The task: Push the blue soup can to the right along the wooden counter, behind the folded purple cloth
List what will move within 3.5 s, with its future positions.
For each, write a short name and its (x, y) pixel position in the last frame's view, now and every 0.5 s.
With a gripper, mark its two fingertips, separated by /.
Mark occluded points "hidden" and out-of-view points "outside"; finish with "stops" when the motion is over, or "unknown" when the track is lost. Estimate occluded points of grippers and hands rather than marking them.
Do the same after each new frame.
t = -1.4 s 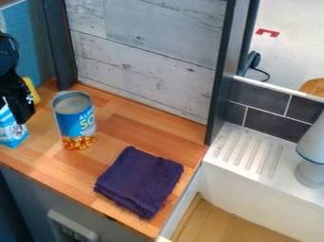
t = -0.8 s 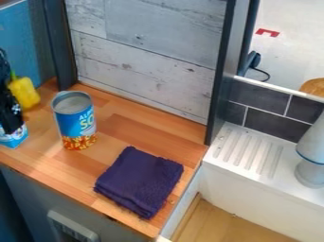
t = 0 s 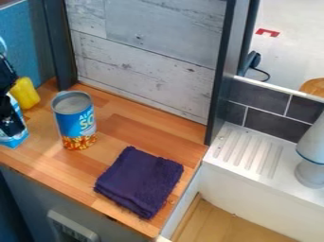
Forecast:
blue soup can: (75, 120) (75, 120) (75, 120) (81, 120) (105, 121) (128, 119) (138, 119) (155, 121)
black robot gripper: (13, 135)/(21, 130) (33, 139)/(41, 135) (39, 134)/(48, 130) (54, 131)/(62, 127) (82, 130)/(90, 126) (106, 135)/(114, 132) (115, 131)/(123, 127) (131, 125)/(138, 122)

